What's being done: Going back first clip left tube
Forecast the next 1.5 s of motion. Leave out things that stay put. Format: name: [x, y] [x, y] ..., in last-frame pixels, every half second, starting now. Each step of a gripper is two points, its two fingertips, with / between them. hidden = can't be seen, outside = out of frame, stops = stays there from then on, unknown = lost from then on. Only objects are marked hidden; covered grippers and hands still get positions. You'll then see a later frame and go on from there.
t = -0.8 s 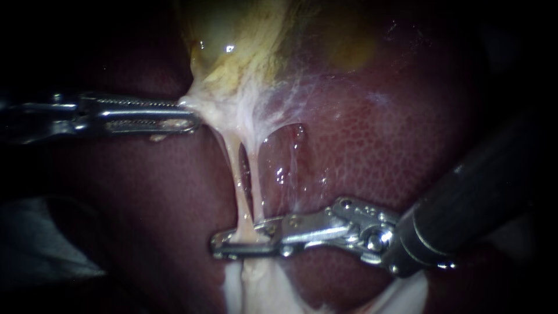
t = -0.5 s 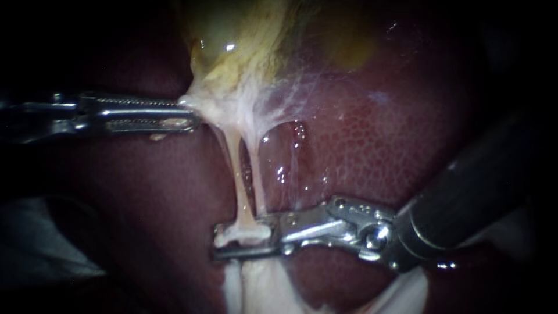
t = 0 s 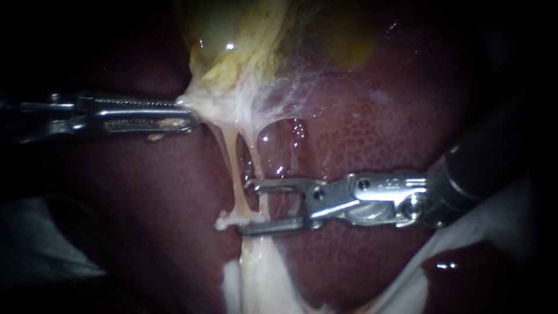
yellow-green gallbladder with tubes: [252, 64] [251, 63] [253, 62] [262, 58]
left gripper: [197, 106]/[198, 122] [194, 106]/[194, 121] [197, 105]/[198, 120] [226, 98]/[227, 113]
right gripper: [247, 185]/[241, 230] [311, 172]/[310, 227] [347, 147]/[345, 203] [346, 149]/[344, 205]

